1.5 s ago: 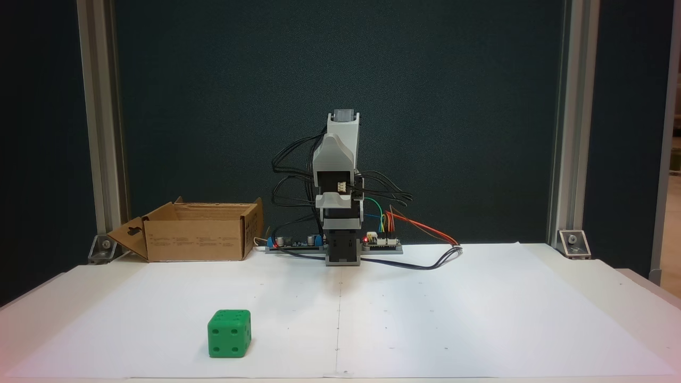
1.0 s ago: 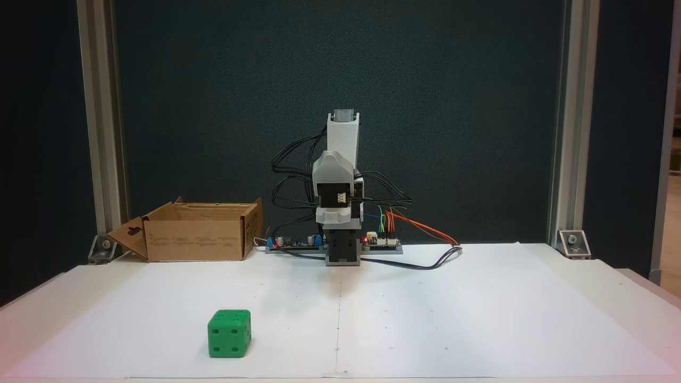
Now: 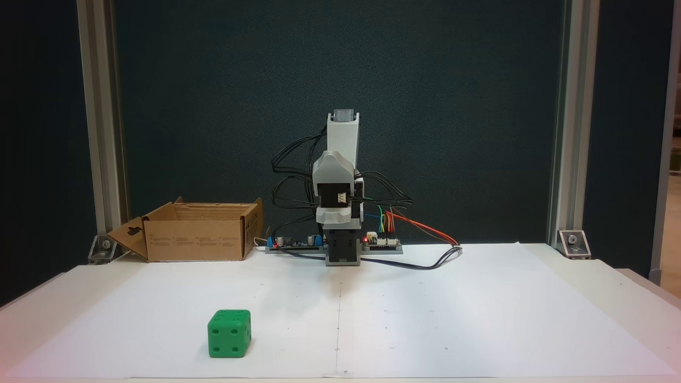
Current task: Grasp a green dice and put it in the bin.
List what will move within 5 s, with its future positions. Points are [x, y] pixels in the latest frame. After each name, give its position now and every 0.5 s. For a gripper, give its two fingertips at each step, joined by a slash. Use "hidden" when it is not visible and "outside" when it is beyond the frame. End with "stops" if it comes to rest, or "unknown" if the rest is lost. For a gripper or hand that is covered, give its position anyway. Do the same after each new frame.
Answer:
gripper: [336, 163]/[337, 209] [336, 163]/[337, 209] [344, 168]/[345, 213] [323, 169]/[327, 213] [266, 195]/[286, 215] [244, 179]/[266, 188] [222, 216]/[241, 217] [221, 263]/[240, 253] [236, 284]/[250, 269] [229, 295]/[245, 280] [223, 307]/[240, 292]

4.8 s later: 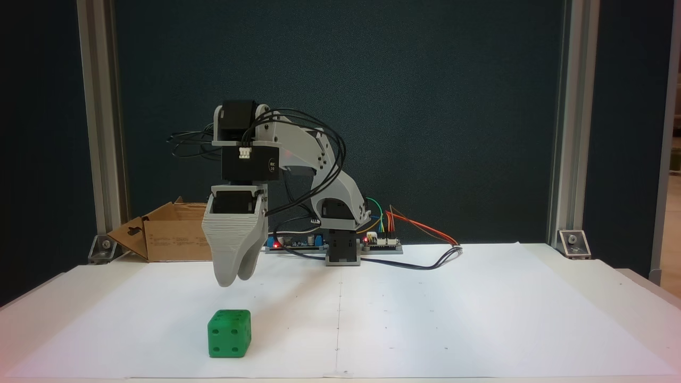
green dice: [229, 333] [229, 333] [229, 333] [229, 333] [229, 333] [229, 333] [229, 333] [231, 331] [246, 302] [287, 181] [262, 173]
gripper: [223, 300]/[239, 287] [222, 319]/[239, 301] [222, 334]/[239, 312] [209, 359]/[229, 333] [209, 365]/[229, 339] [208, 371]/[228, 344] [209, 379]/[228, 353] [212, 373]/[225, 356] [229, 339]/[237, 327] [290, 215]/[292, 213] [198, 147]/[215, 155]

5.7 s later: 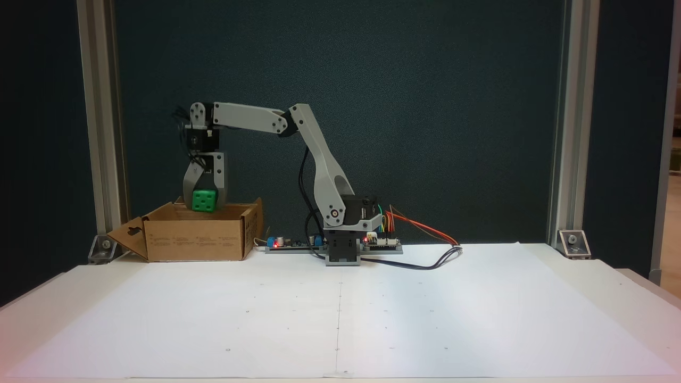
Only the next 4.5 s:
gripper: [187, 203]/[203, 206] [185, 209]/[200, 211] [162, 191]/[193, 198] [172, 87]/[206, 122] [336, 140]/[339, 176] [337, 140]/[339, 187] [339, 218]/[341, 256] [339, 164]/[340, 210] [339, 124]/[340, 166] [339, 124]/[340, 166]

